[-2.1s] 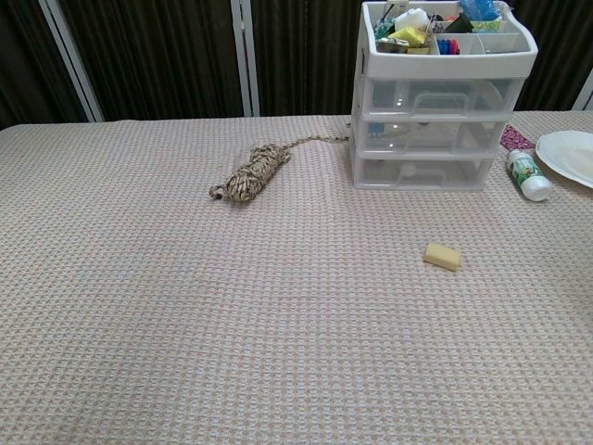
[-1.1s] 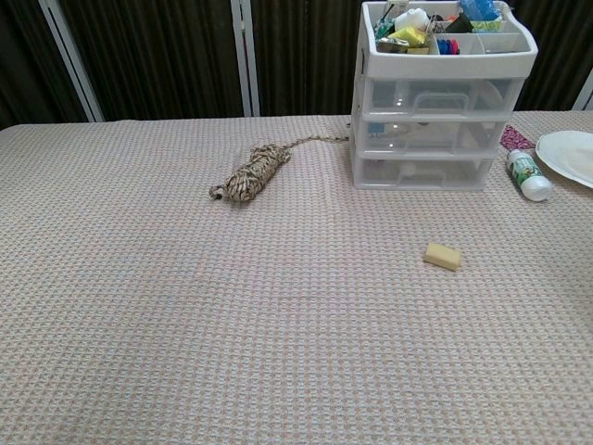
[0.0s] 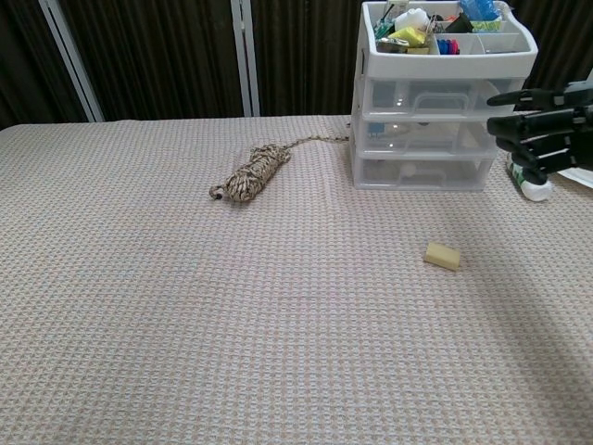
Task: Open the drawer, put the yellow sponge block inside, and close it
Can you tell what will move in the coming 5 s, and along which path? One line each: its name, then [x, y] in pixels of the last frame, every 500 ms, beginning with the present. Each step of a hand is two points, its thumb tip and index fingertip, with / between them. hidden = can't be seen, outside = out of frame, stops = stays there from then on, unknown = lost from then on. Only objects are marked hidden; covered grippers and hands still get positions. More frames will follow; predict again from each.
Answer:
five-fingered robot hand: [488, 102]/[489, 125] [435, 115]/[428, 122] [431, 112]/[419, 118] [430, 108]/[418, 113] [430, 103]/[418, 108] [425, 100]/[412, 104] [423, 106]/[410, 112] [424, 112]/[411, 119] [429, 121]/[418, 128] [450, 112]/[443, 122] [486, 79]/[483, 90]

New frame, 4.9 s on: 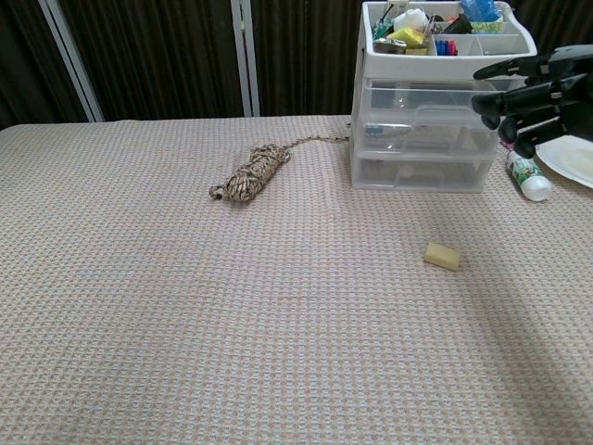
clear plastic drawer: [439, 98] [439, 98] [439, 98] [439, 99] [439, 103] [441, 106] [448, 108] [459, 120] [463, 125] stops
five-fingered robot hand: [475, 76]/[473, 103] [529, 89]/[524, 38] [529, 116]/[519, 84] [504, 124]/[496, 92] [487, 126]/[482, 103] [487, 125]/[482, 117] [499, 124]/[493, 117] [513, 136]/[505, 129] [508, 149]/[507, 101] [508, 181]/[502, 111] [514, 253]/[489, 176]

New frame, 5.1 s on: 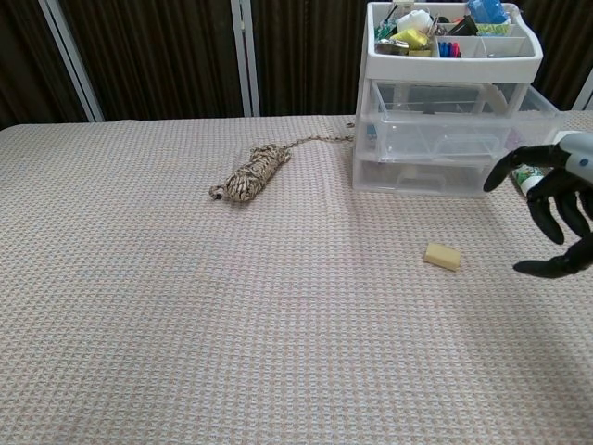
yellow sponge block: [442, 257] [442, 257] [442, 257] [442, 257] [442, 257] [445, 255] [444, 255] [439, 242] [444, 202] [442, 82] [451, 76]
five-fingered robot hand: [515, 267]/[486, 189] [494, 266]/[478, 214] [479, 275]/[463, 225] [461, 278]/[451, 233] [446, 274]/[438, 237] [451, 264]/[447, 243] [451, 264]/[447, 244] [448, 252]/[443, 230] [456, 215]/[446, 189] [452, 94]/[448, 69] [459, 83]/[456, 61]

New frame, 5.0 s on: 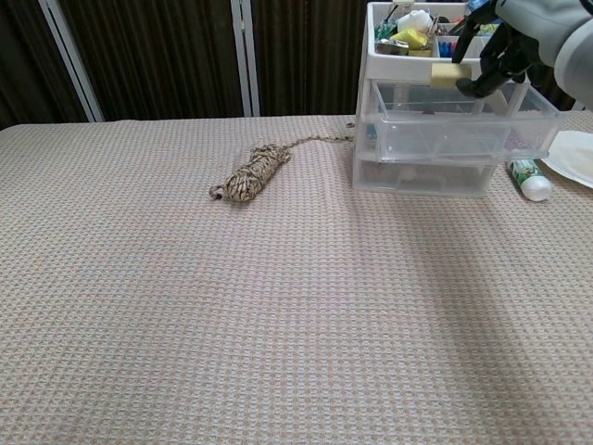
yellow sponge block: [451, 76] [461, 141] [462, 140] [462, 140] [462, 140] [462, 140] [455, 129] [447, 118] [442, 110] [438, 106] [438, 106]
clear plastic drawer: [463, 125] [463, 127] [463, 127] [463, 127] [463, 127] [463, 127] [455, 115] [448, 104] [443, 97] [439, 94] [439, 94]
five-fingered robot hand: [459, 83]/[456, 61] [461, 83]/[456, 43] [483, 140]/[440, 68] [568, 248]/[480, 178] [542, 240]/[459, 180] [516, 228]/[438, 169] [507, 207]/[435, 154] [498, 187]/[434, 138] [491, 173]/[434, 125] [486, 170]/[430, 122] [490, 188]/[429, 122]

